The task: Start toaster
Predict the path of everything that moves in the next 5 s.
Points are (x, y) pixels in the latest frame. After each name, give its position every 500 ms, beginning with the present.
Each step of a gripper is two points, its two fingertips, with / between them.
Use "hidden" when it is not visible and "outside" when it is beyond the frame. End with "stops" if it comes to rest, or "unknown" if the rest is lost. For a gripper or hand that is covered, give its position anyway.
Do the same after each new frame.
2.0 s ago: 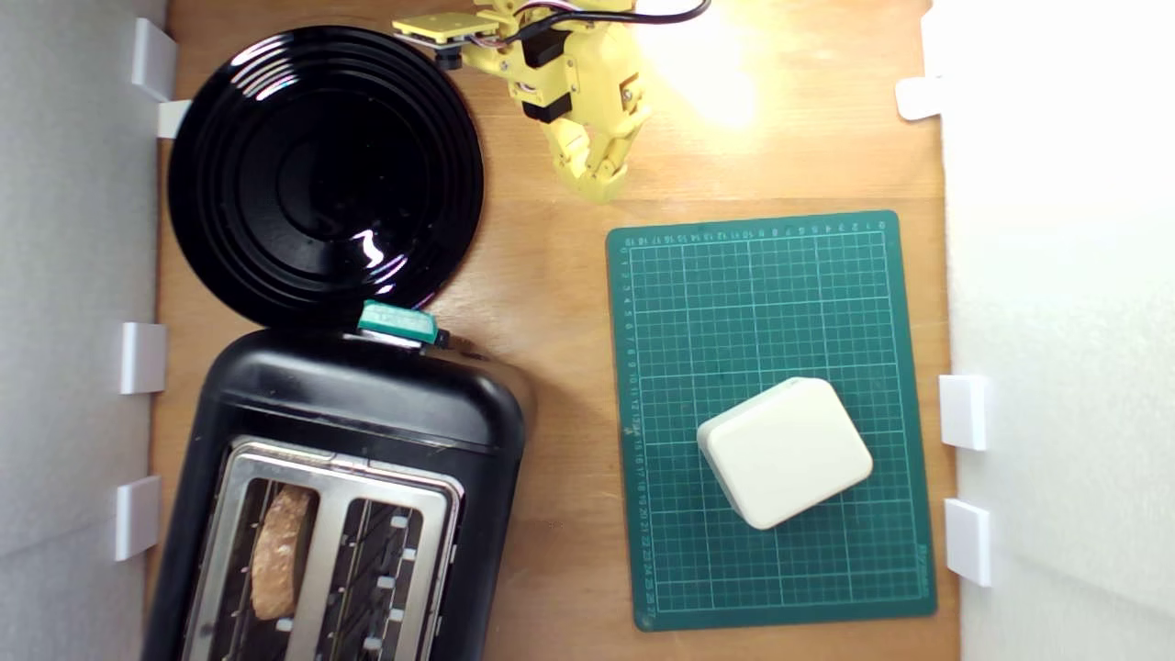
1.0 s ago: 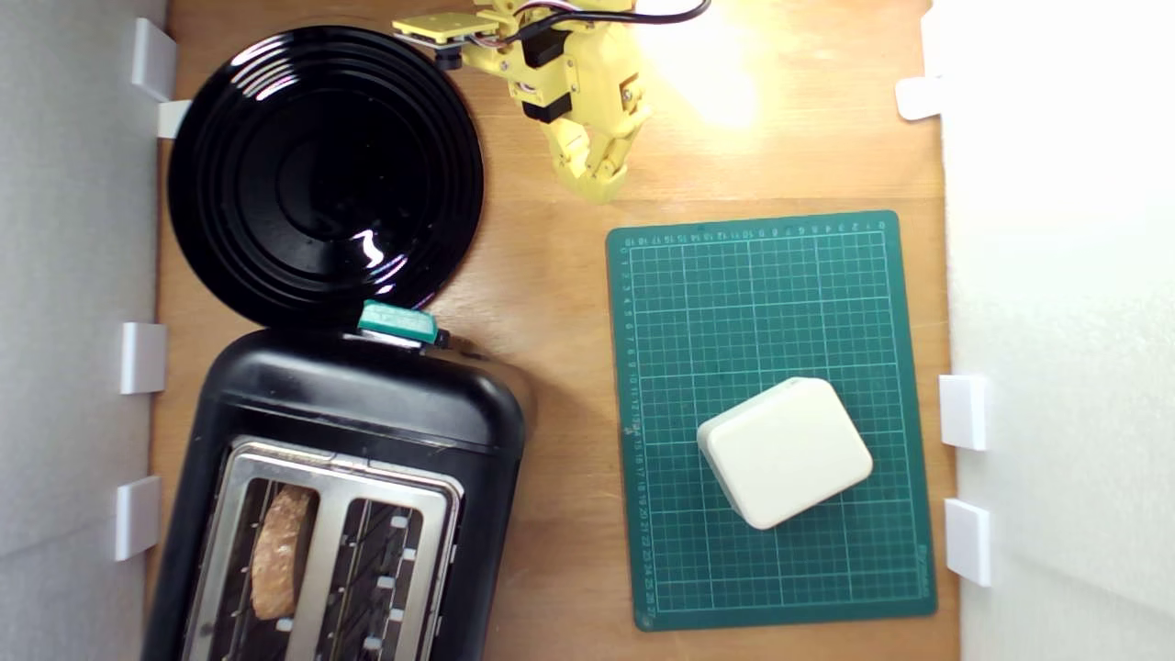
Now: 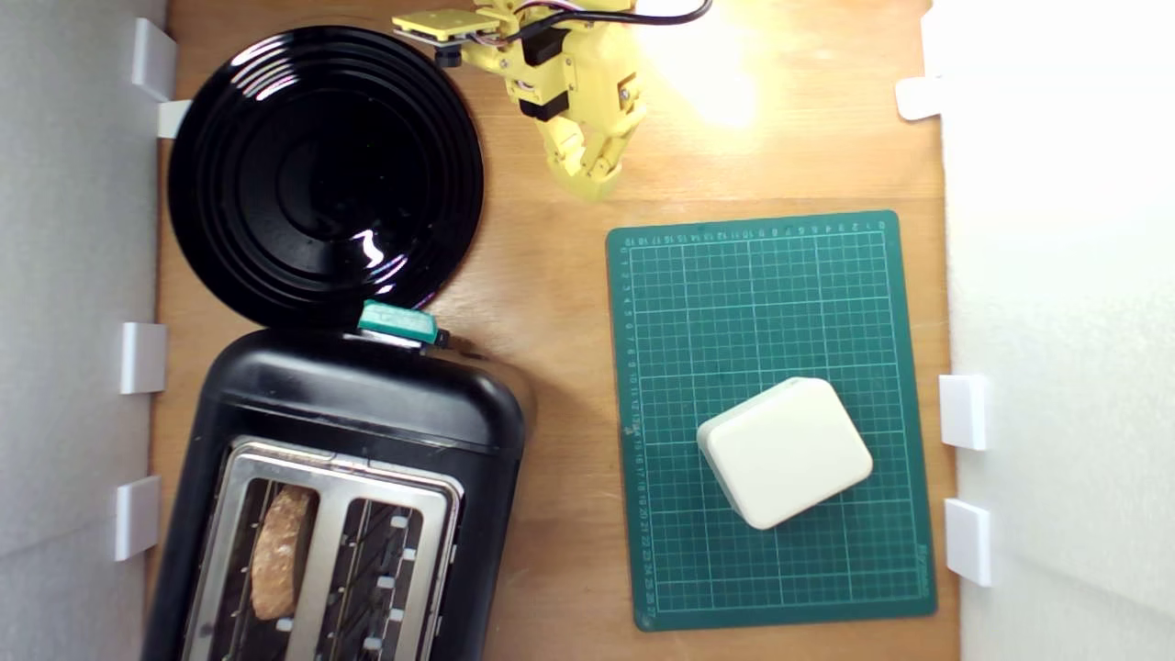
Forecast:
green toaster lever: (398, 323) (398, 323) (398, 323) (398, 323) (398, 323) (398, 323) (400, 325) (406, 327) (415, 328) stops
slice of bread: (279, 551) (279, 551) (279, 551) (279, 551) (279, 551) (279, 551) (283, 549) (295, 541) (311, 533) (318, 529) hidden
yellow robot gripper: (586, 195)/(597, 196) (520, 191)/(534, 195) (453, 212)/(469, 218) (397, 263)/(413, 270) (382, 318)/(398, 323) (389, 325)/(406, 329) (393, 329)/(408, 332) (399, 332)/(414, 335) stops

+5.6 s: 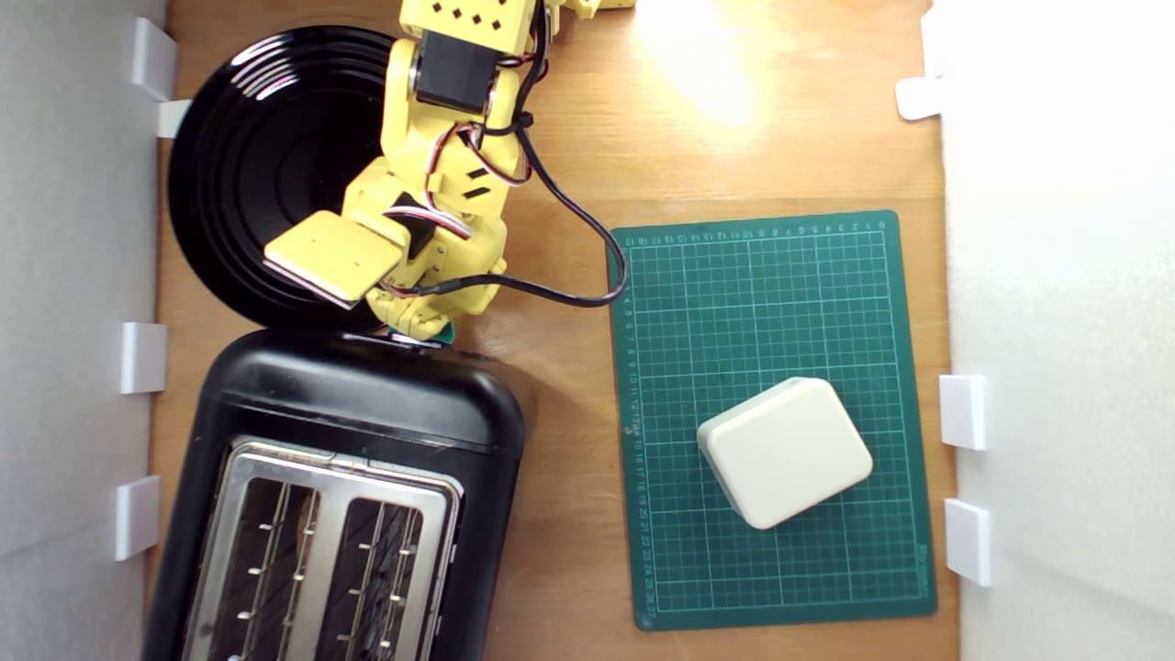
yellow robot gripper: (408, 332)/(422, 336) (406, 335)/(421, 339) (409, 336)/(424, 340) (413, 339)/(428, 344) (452, 311)/(467, 316) (514, 259)/(529, 264) (541, 229)/(556, 233) (544, 220)/(559, 223) stops

